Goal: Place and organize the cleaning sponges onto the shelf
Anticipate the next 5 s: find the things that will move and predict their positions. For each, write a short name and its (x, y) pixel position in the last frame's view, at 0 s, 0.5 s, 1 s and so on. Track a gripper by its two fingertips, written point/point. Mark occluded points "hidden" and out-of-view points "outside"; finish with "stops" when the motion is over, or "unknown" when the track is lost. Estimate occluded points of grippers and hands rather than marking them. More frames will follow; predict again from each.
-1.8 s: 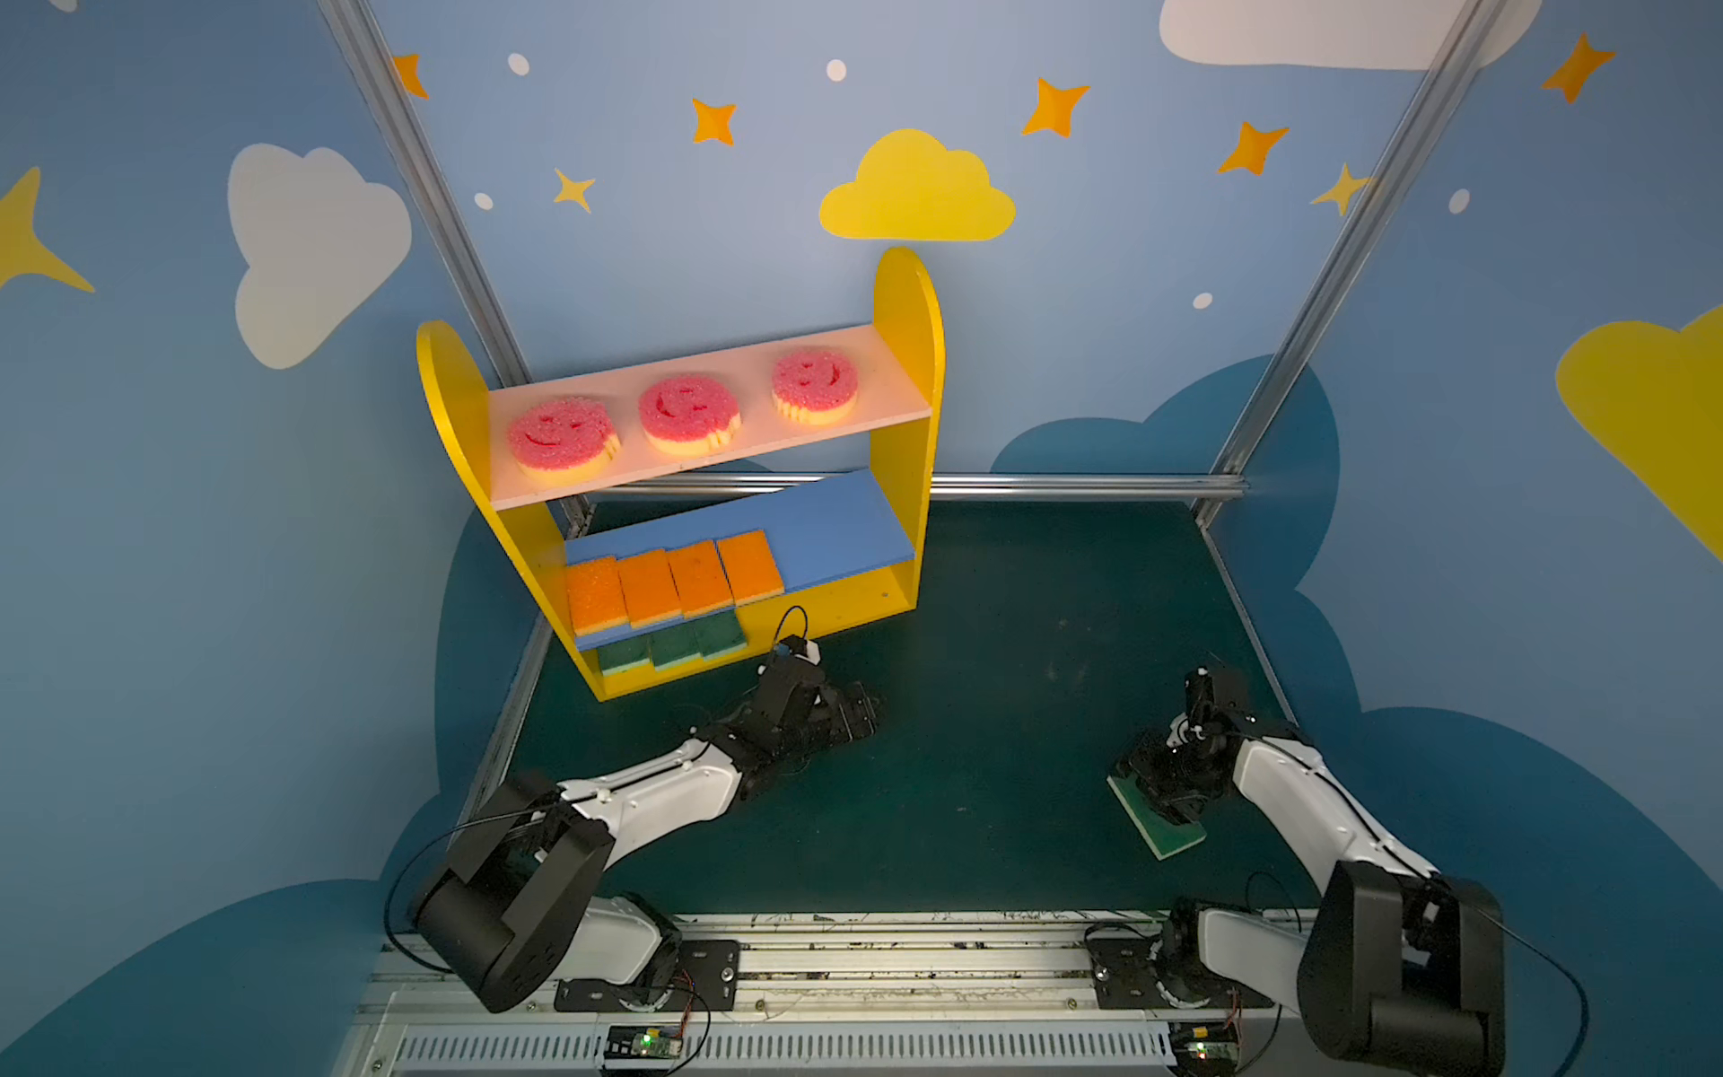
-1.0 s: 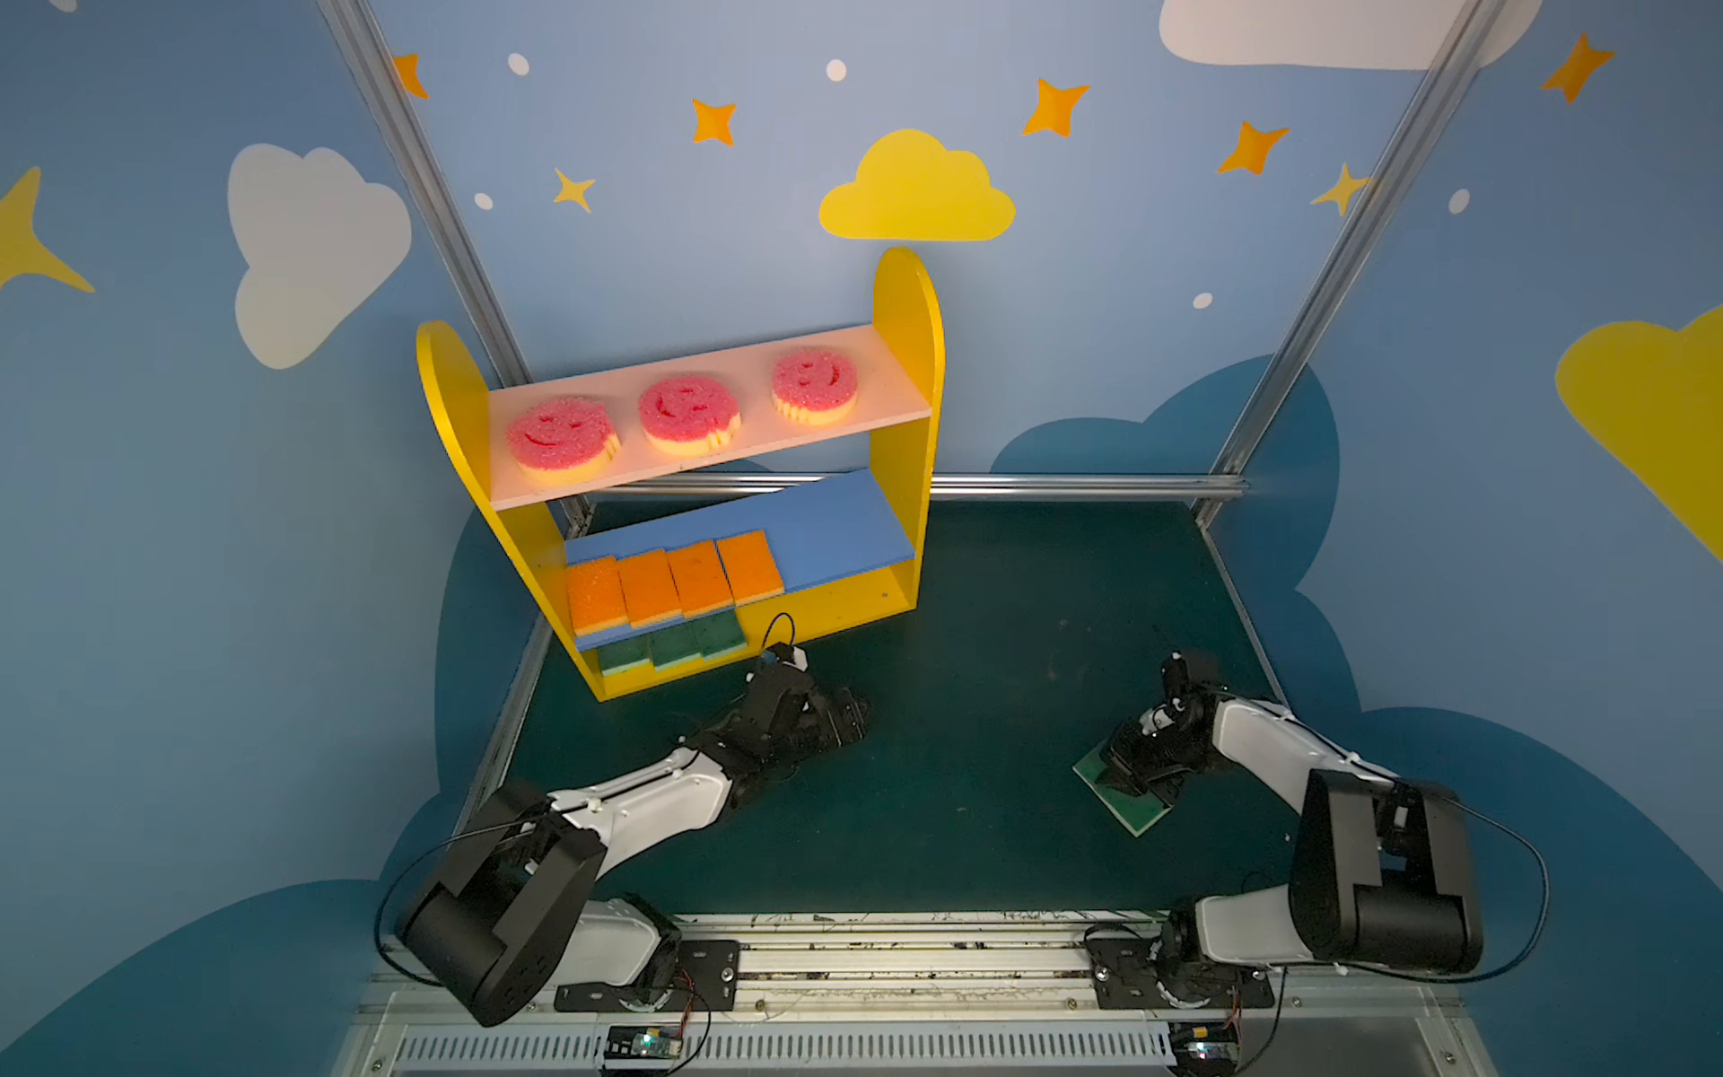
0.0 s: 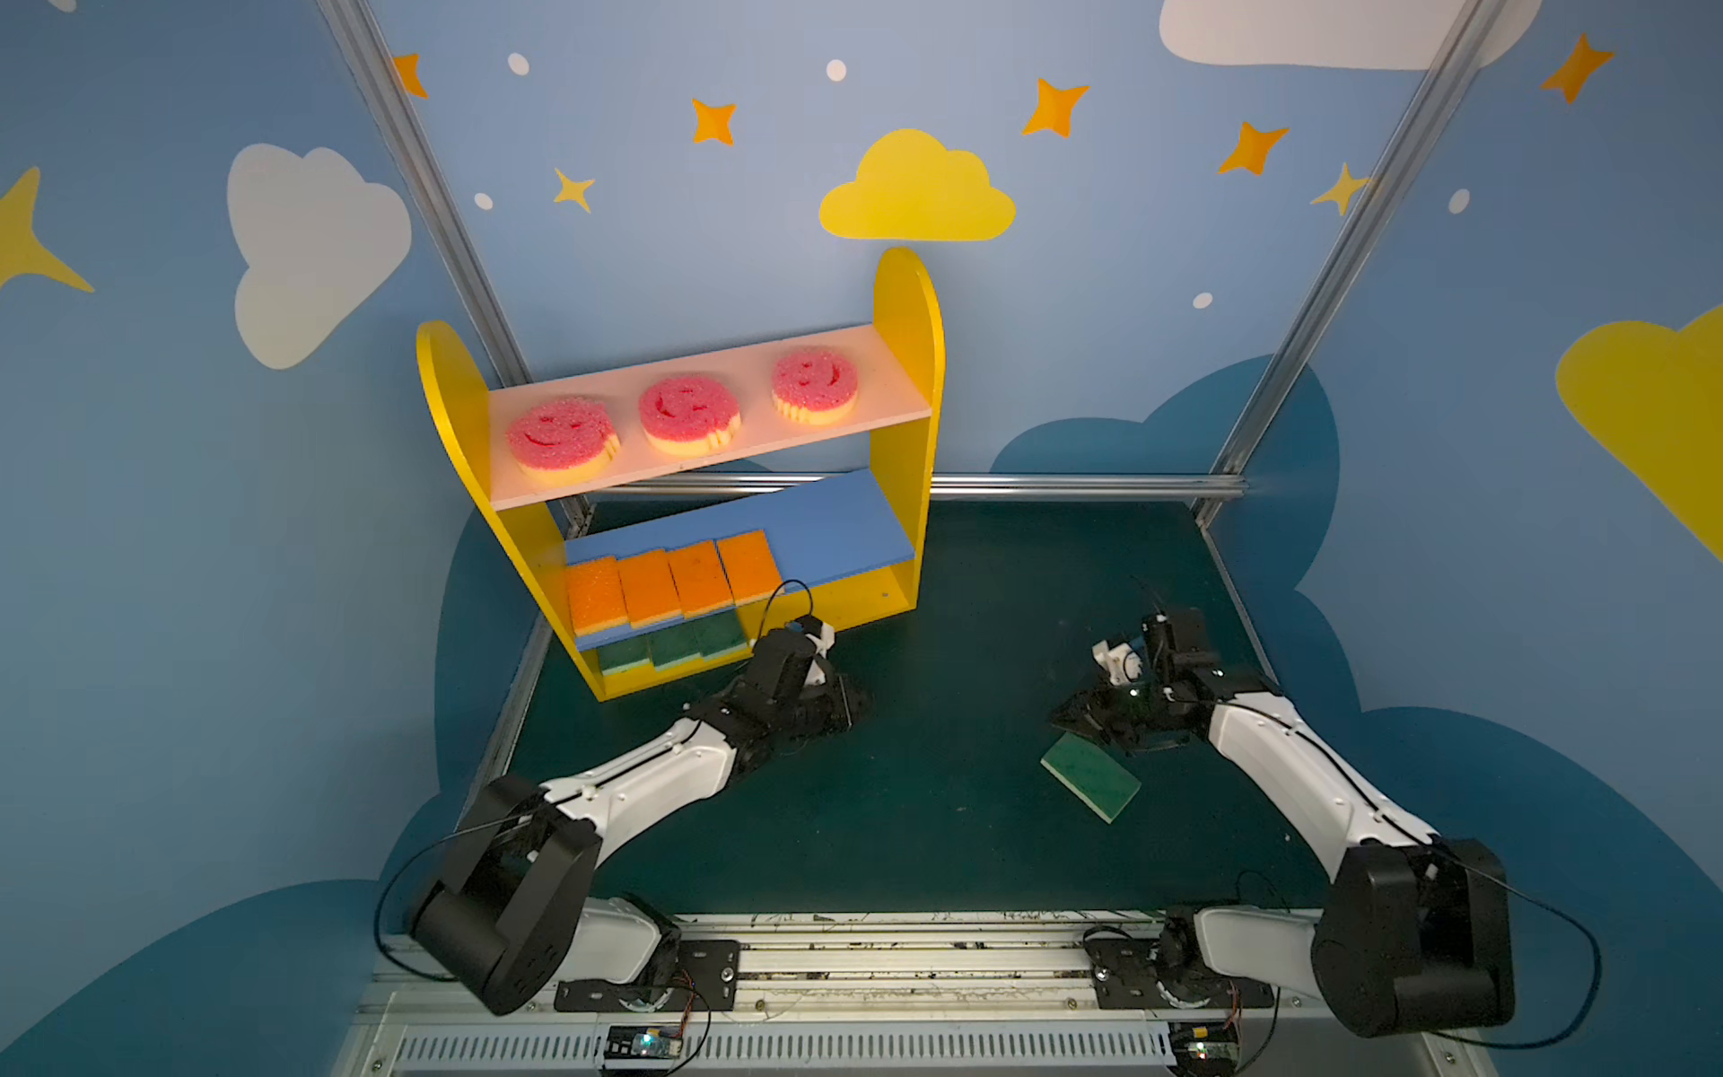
green rectangular sponge: (1090, 775) (1090, 775) (1014, 767) (937, 759) (937, 759) (937, 759) (927, 744) (921, 735) stops
robot's left gripper: (865, 700)/(874, 698) (939, 697)/(939, 697) (927, 699)/(927, 699) (879, 695)/(879, 695) (897, 690)/(897, 690) (917, 693)/(917, 693) (905, 736)/(905, 736) (869, 741)/(895, 737) (866, 767)/(891, 758) (886, 770)/(905, 760) (903, 759)/(915, 751)
robot's right gripper: (1049, 719)/(1049, 720) (1117, 782)/(1117, 782) (1081, 777)/(1081, 777) (944, 765)/(944, 765) (952, 783)/(952, 783) (951, 816)/(951, 816) (962, 783)/(962, 783) (943, 757)/(943, 757) (940, 767)/(940, 767) stops

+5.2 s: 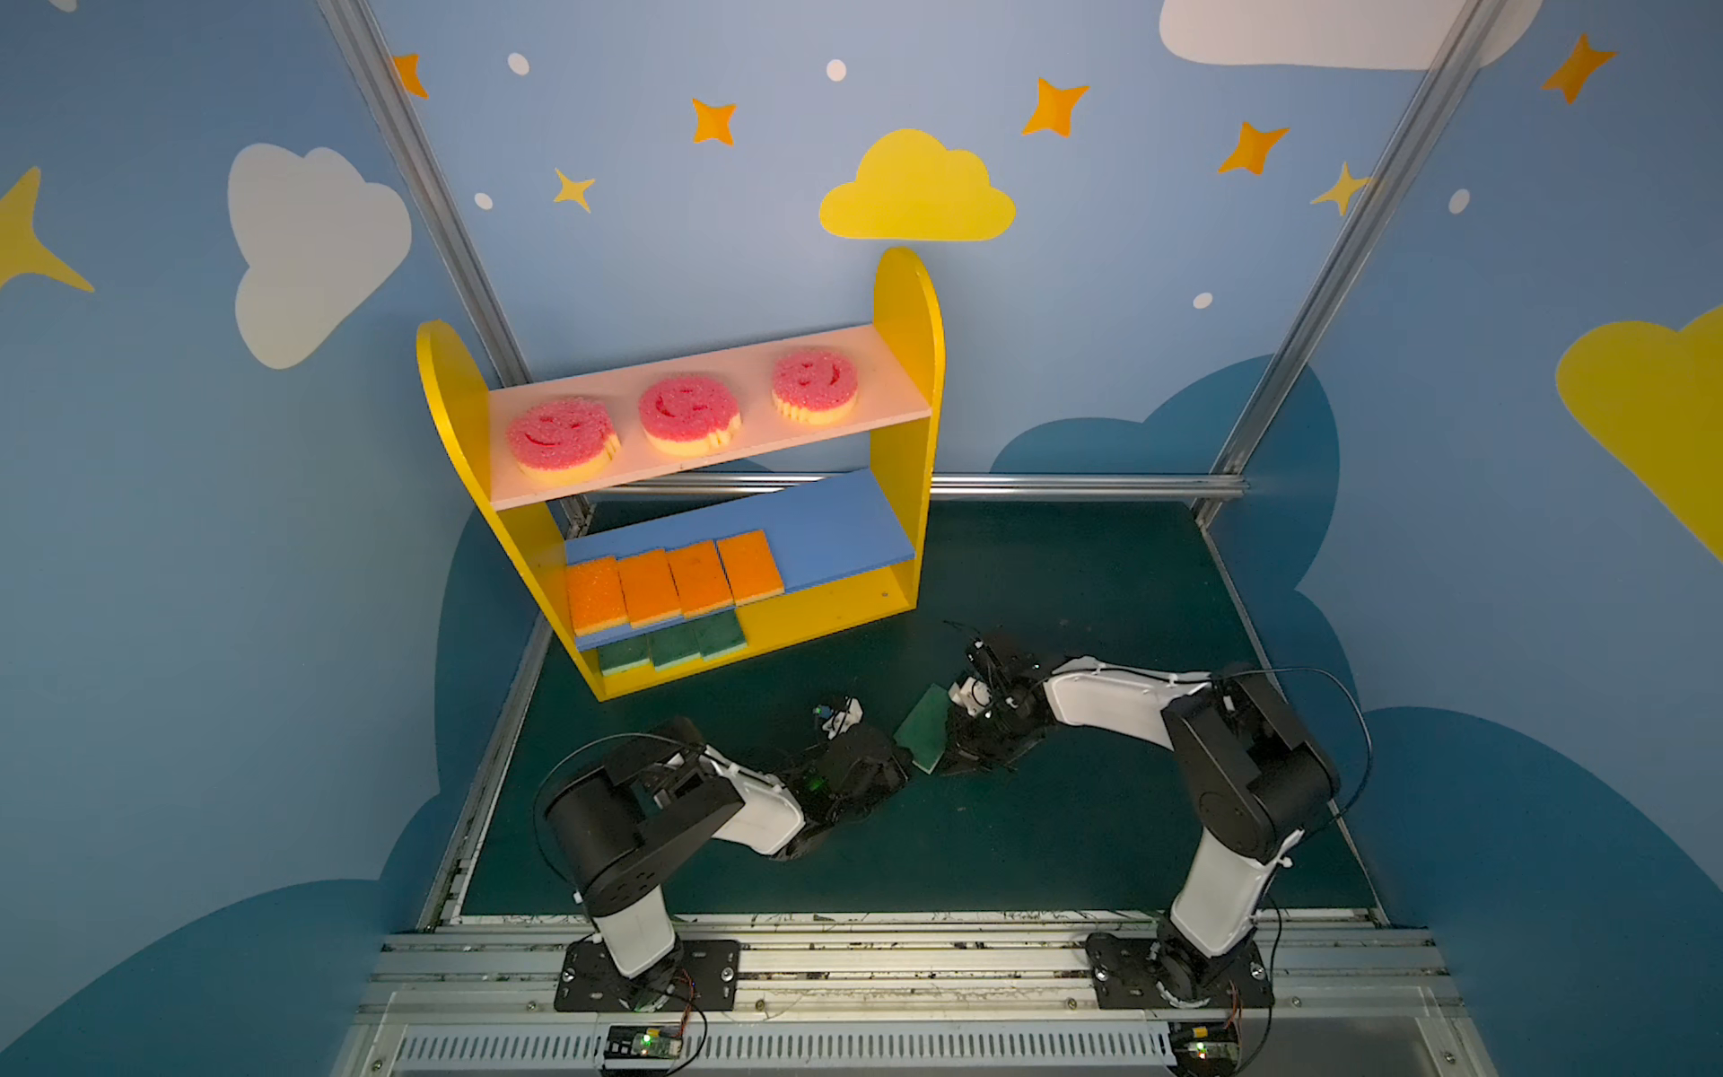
green rectangular sponge: (926, 727) (860, 698) (803, 668) (805, 632) (801, 611) (794, 599) stops
robot's left gripper: (907, 754)/(907, 754) (857, 711)/(857, 711) (789, 699)/(789, 699) (796, 655)/(796, 654) (796, 638)/(796, 638) (792, 624)/(792, 624) (791, 630)/(798, 612) (809, 644)/(823, 619) (796, 673)/(827, 639) (729, 716)/(770, 676) (707, 751)/(748, 710)
robot's right gripper: (939, 772)/(939, 772) (948, 773)/(948, 773) (948, 773)/(948, 773) (951, 769)/(951, 769) (952, 763)/(952, 763) (954, 760)/(954, 760) (955, 760)/(955, 760) (963, 759)/(963, 759) (940, 732)/(959, 744) (864, 649)/(879, 660) (823, 621)/(835, 635)

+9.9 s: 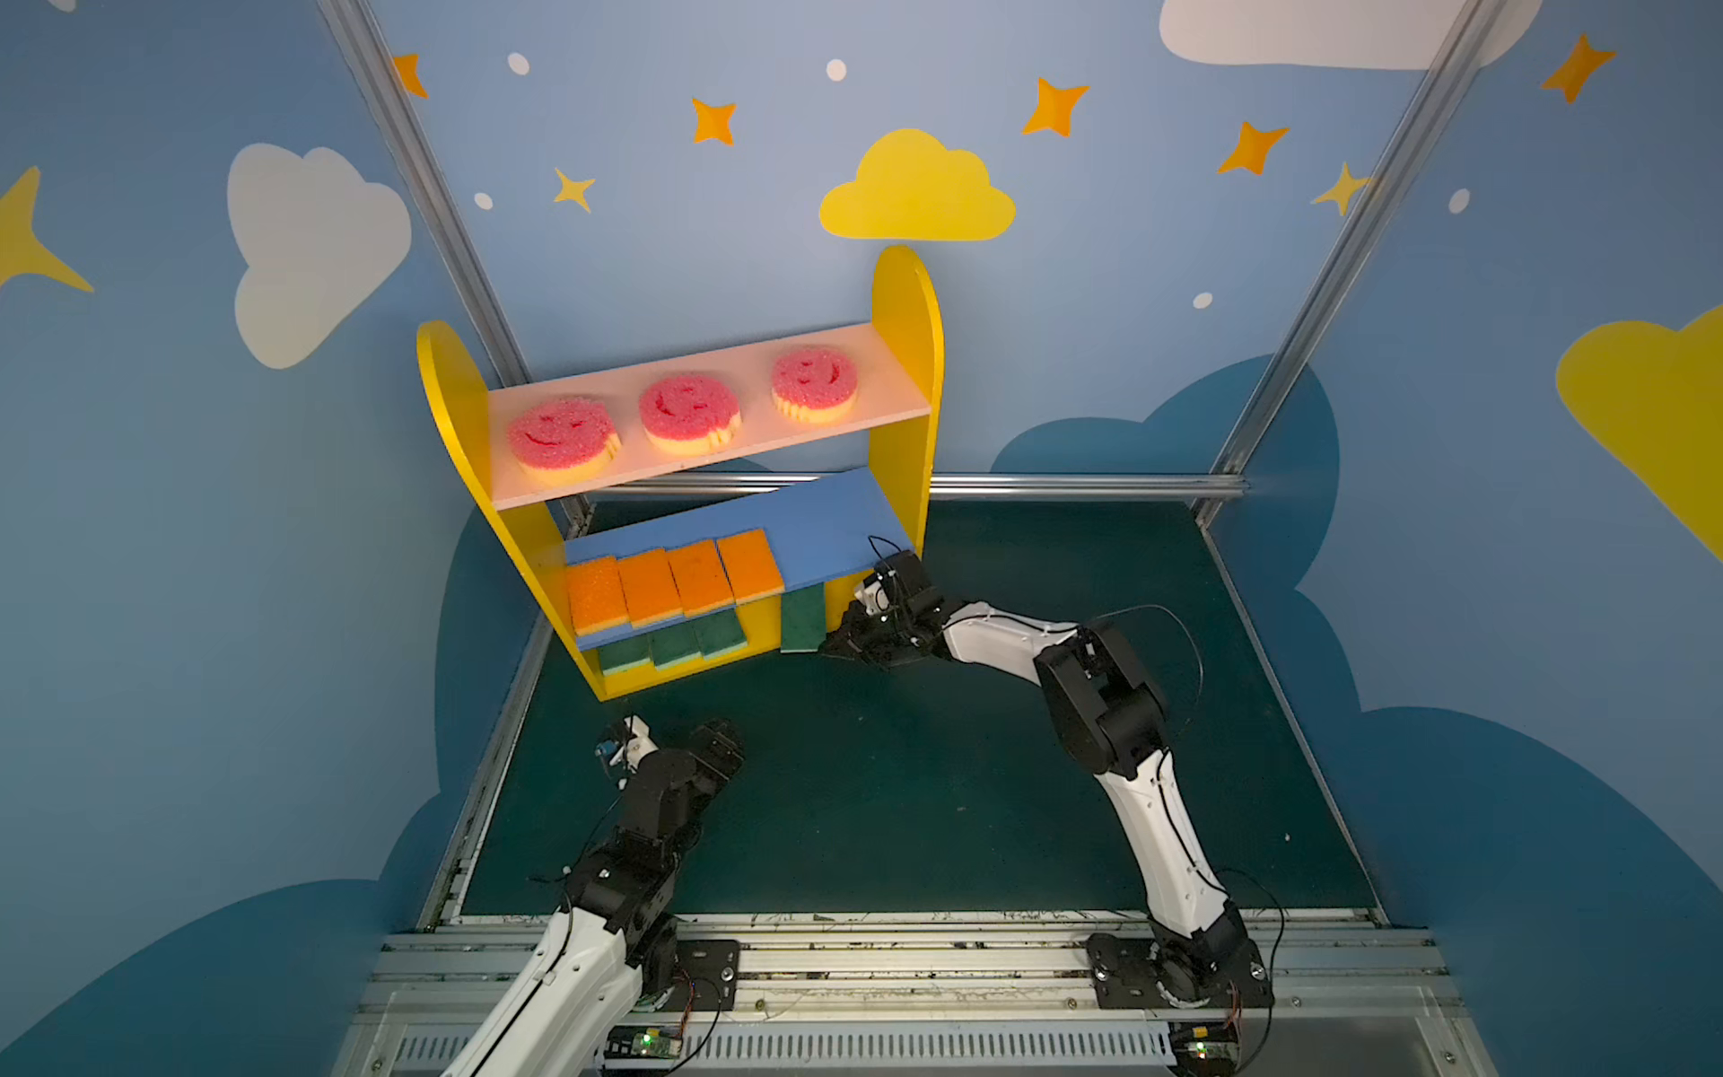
green rectangular sponge: (802, 614) (767, 609) stops
robot's left gripper: (685, 766)/(727, 721) (680, 755)/(720, 711) (679, 760)/(719, 715) (678, 760)/(719, 716) (673, 749)/(715, 704) (657, 723)/(710, 683) (631, 690)/(700, 663) (630, 687)/(708, 674) (633, 703)/(707, 696) (644, 686)/(712, 682) (656, 659)/(720, 657)
robot's right gripper: (820, 648)/(820, 648) (792, 636)/(792, 636) (787, 632)/(787, 632) (783, 630)/(791, 634) (788, 640)/(803, 648) (822, 654)/(837, 663) (879, 653)/(897, 655) (1012, 668)/(1066, 670) (1122, 676)/(1191, 696) (1137, 682)/(1205, 705) (1138, 668)/(1205, 691)

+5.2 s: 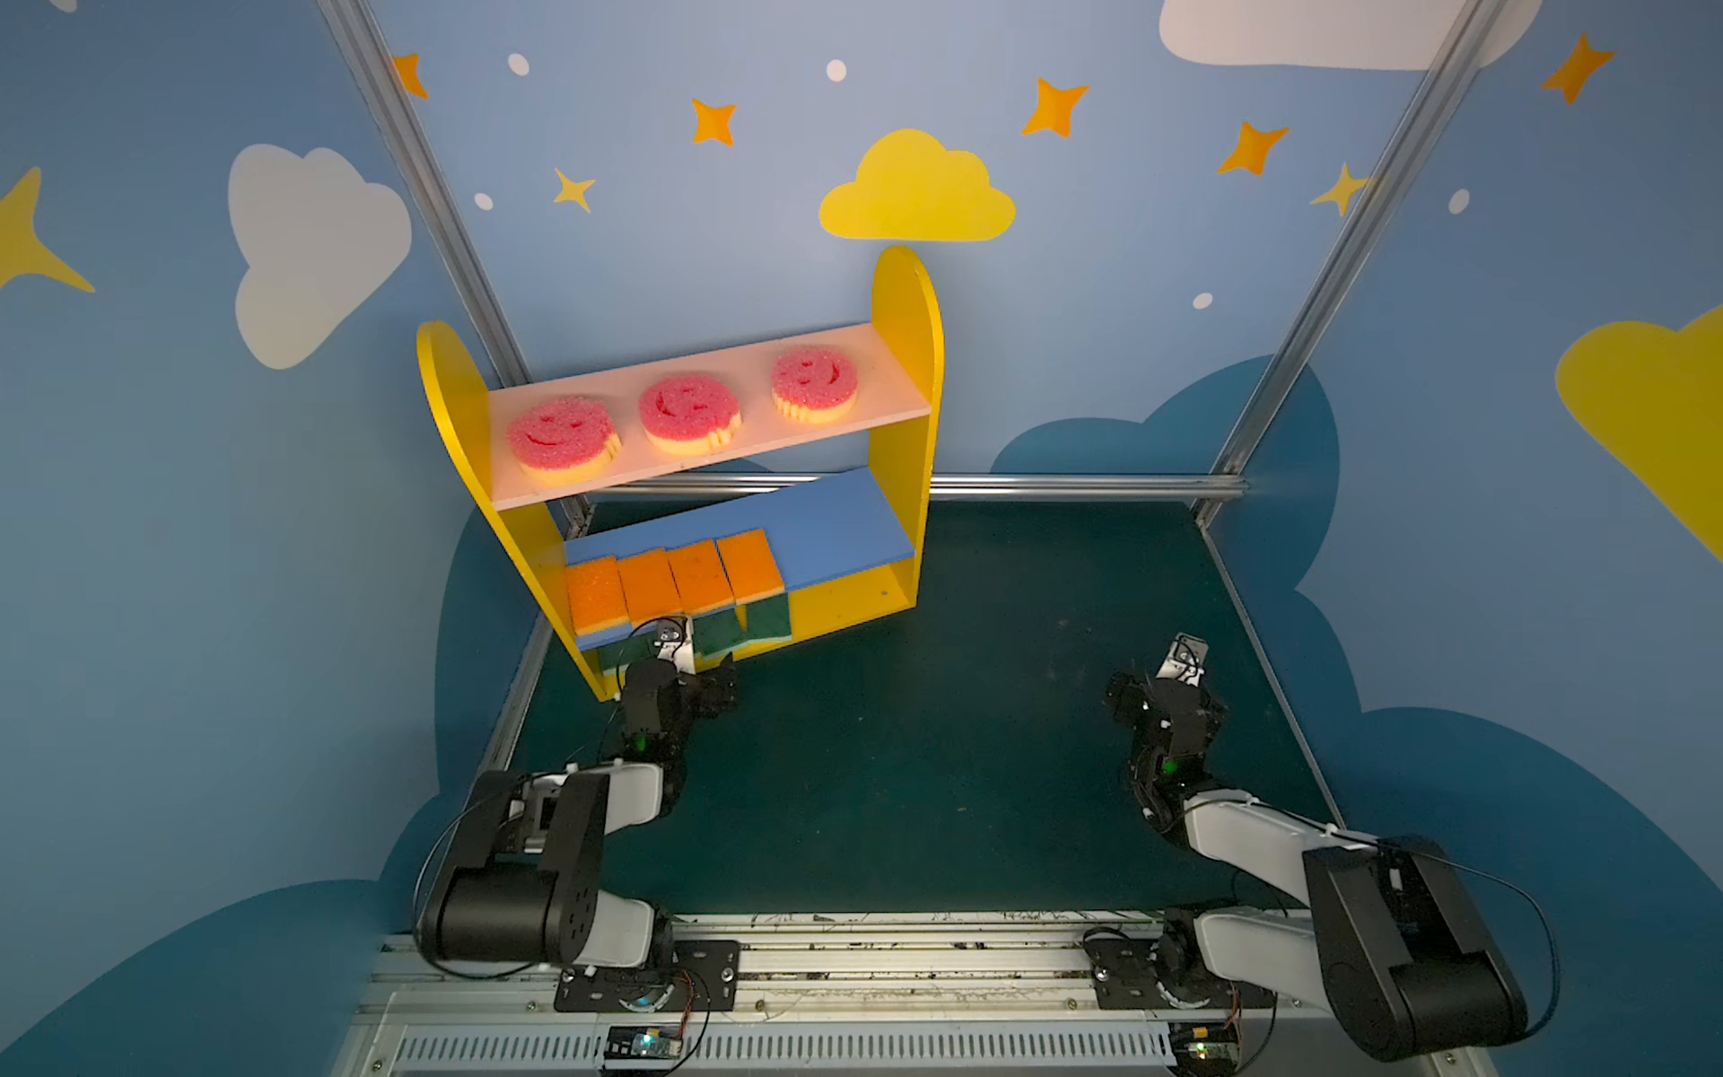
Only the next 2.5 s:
robot's right gripper: (1136, 662)/(1202, 684) (1108, 650)/(1173, 659) stops

